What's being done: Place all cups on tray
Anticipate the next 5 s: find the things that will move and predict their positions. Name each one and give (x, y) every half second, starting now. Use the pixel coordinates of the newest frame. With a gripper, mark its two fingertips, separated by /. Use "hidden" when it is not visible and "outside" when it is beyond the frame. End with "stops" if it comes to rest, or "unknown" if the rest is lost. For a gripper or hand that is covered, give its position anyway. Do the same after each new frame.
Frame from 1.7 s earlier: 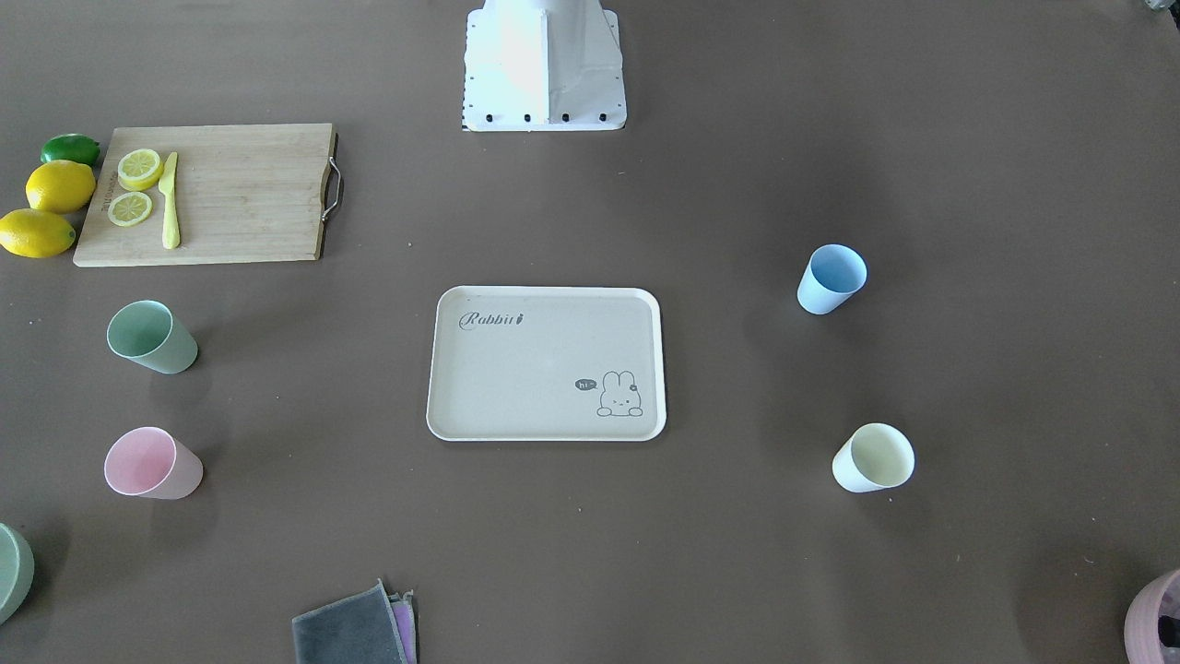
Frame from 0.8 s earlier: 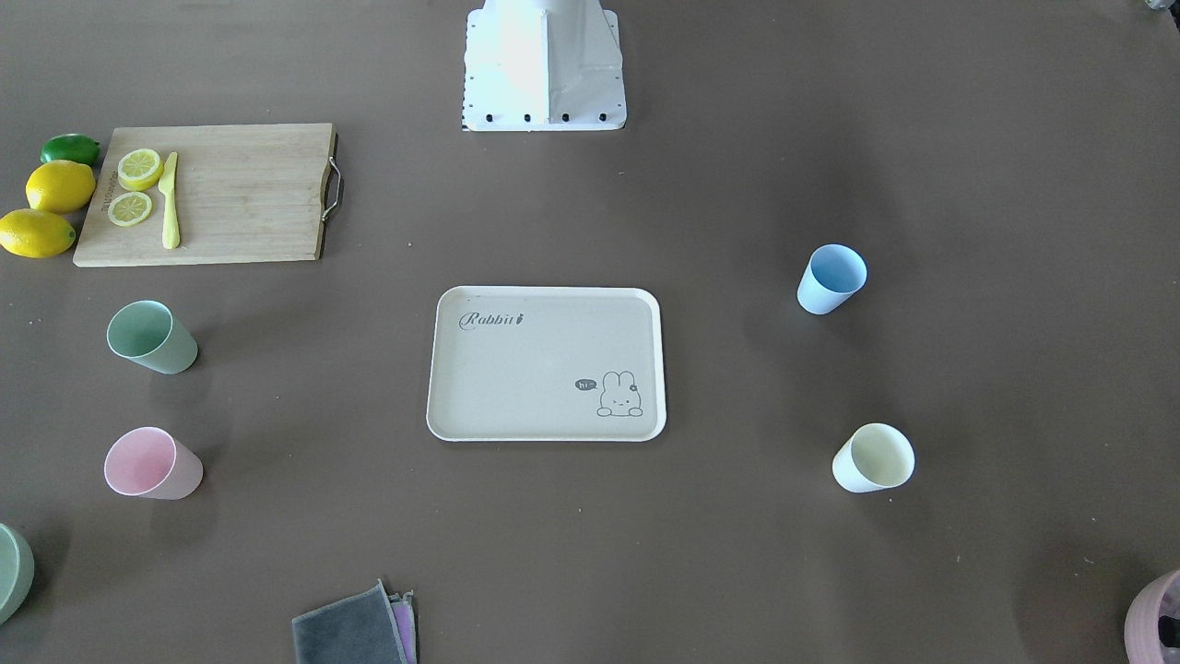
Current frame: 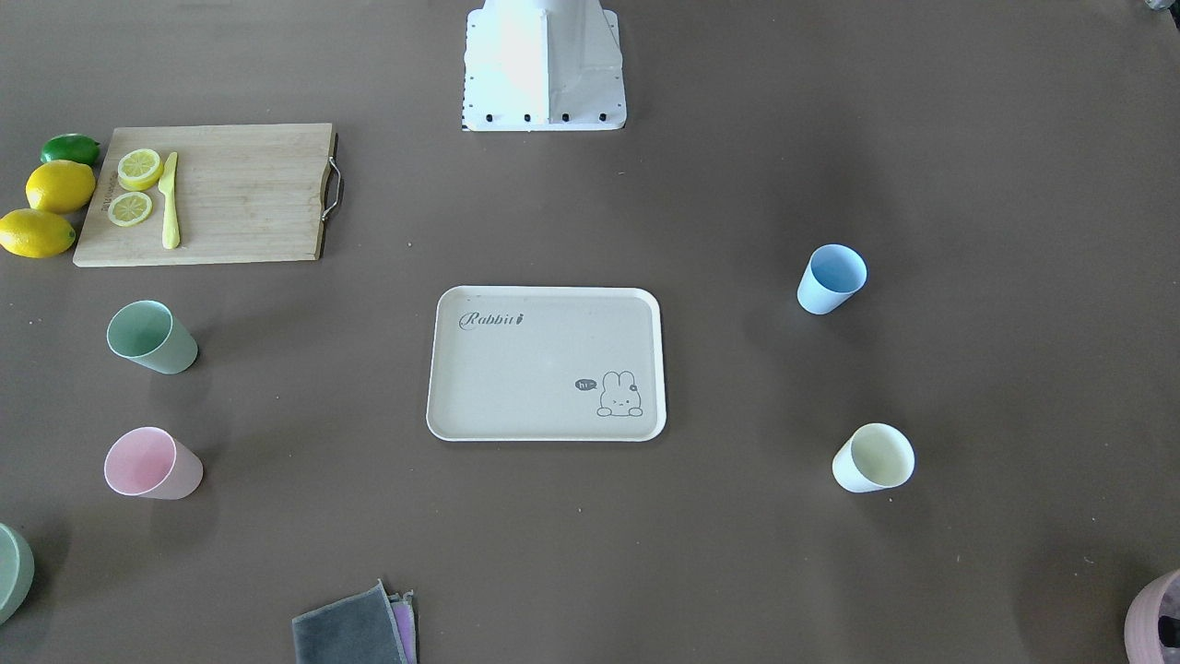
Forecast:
green cup: (151, 336) (151, 336) (151, 336) (151, 336) (151, 336) (151, 336) (198, 329) (295, 320) (404, 310) (481, 303) (481, 303)
blue cup: (832, 278) (832, 278) (832, 278) (832, 278) (832, 278) (832, 278) (832, 278) (832, 278) (832, 278) (821, 278) (782, 277)
robot's left gripper: outside outside outside outside outside outside (1168, 260)/(1104, 253) (1027, 264)/(965, 262) (962, 273)/(901, 274) (906, 273)/(846, 274) (866, 272)/(821, 272)
robot's right gripper: outside outside outside (99, 314)/(36, 333) (126, 335)/(66, 351) (140, 334)/(97, 345) (159, 334)/(157, 335) (327, 326)/(325, 327) (441, 303)/(439, 303) (463, 302)/(440, 304) (466, 309)/(404, 315)

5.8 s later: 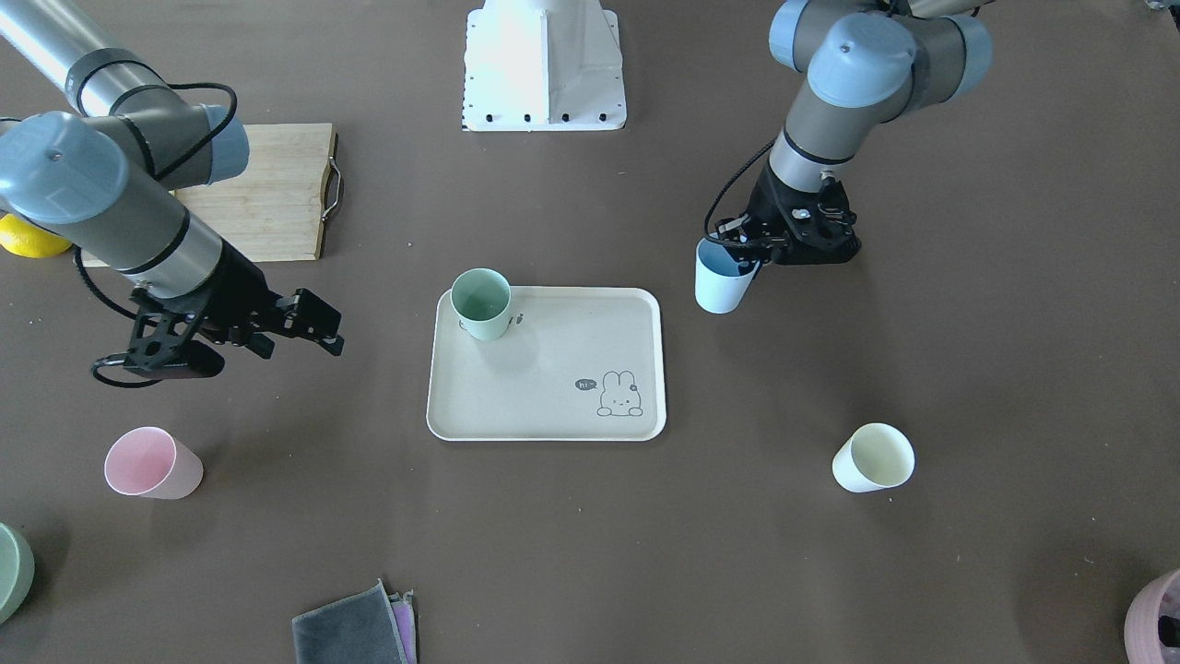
blue cup: (725, 275) (656, 292) (590, 308) stops
pink cup: (153, 463) (153, 463) (153, 463) (153, 463) (165, 462) (199, 460) (336, 424) (480, 382) (490, 377) stops
cream cup: (874, 457) (874, 457) (874, 457) (874, 457) (874, 457) (874, 457) (874, 457) (874, 457) (874, 457) (860, 454) (810, 441)
robot's left gripper: (747, 277)/(745, 277) (646, 288)/(644, 289) (612, 304)/(610, 305) (621, 302)/(585, 308) (641, 287)/(576, 297) (703, 270)/(632, 277) (868, 313)/(789, 312) (980, 380)/(898, 379) (981, 442)/(905, 445) (954, 460)/(886, 461) (904, 454)/(870, 454)
robot's right gripper: (341, 349)/(276, 353) (196, 392)/(123, 395) (158, 426)/(84, 423) (153, 457)/(88, 448) (149, 461)/(101, 453) (170, 457)/(168, 456) (370, 419)/(368, 419) (464, 374)/(462, 374) (498, 360)/(458, 358) (500, 357)/(432, 355) (493, 361)/(424, 359)

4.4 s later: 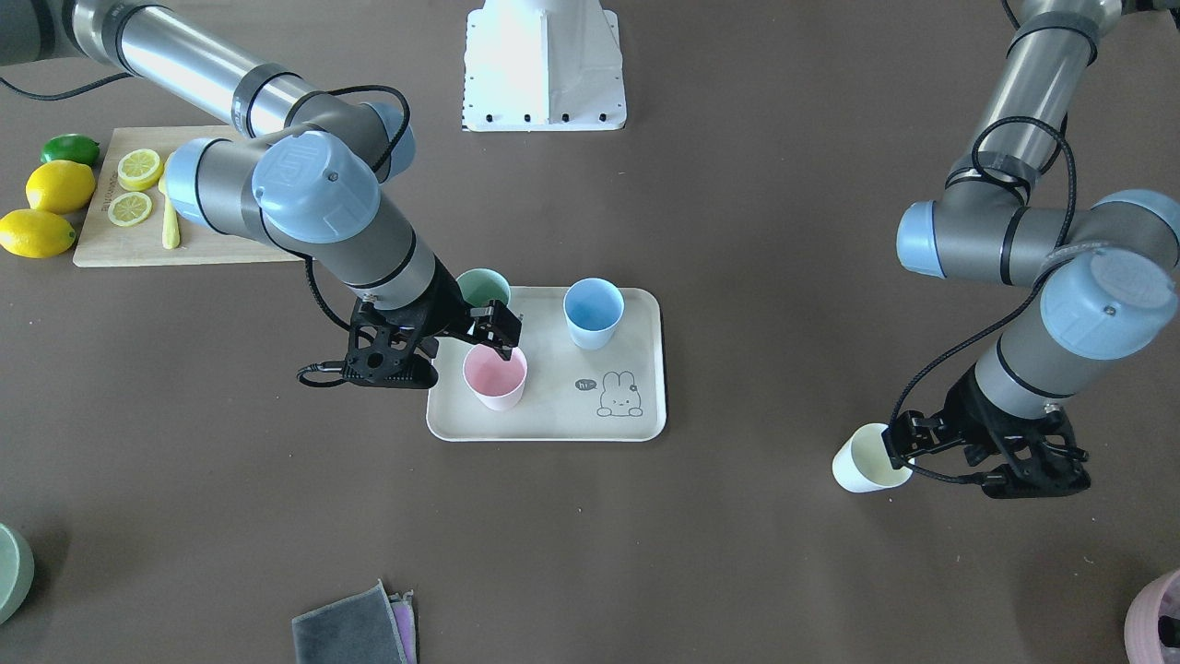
cream cup: (874, 457) (824, 445) (774, 432) (721, 416) (652, 385) (618, 369) stops
robot's left gripper: (967, 460)/(895, 462) (920, 455)/(873, 455) (864, 456)/(862, 456) (732, 409)/(730, 410) (649, 369)/(646, 369) (673, 371)/(636, 371) (887, 370)/(816, 360) (1139, 341)/(1061, 325) outside/(1138, 280) outside/(1156, 281) outside/(1174, 282)
robot's right gripper: (506, 353)/(438, 352) (493, 361)/(425, 359) (489, 362)/(420, 360) (440, 372)/(371, 370) (394, 378)/(324, 380) (384, 374)/(314, 376) (247, 390)/(174, 397) (8, 378)/outside outside outside outside

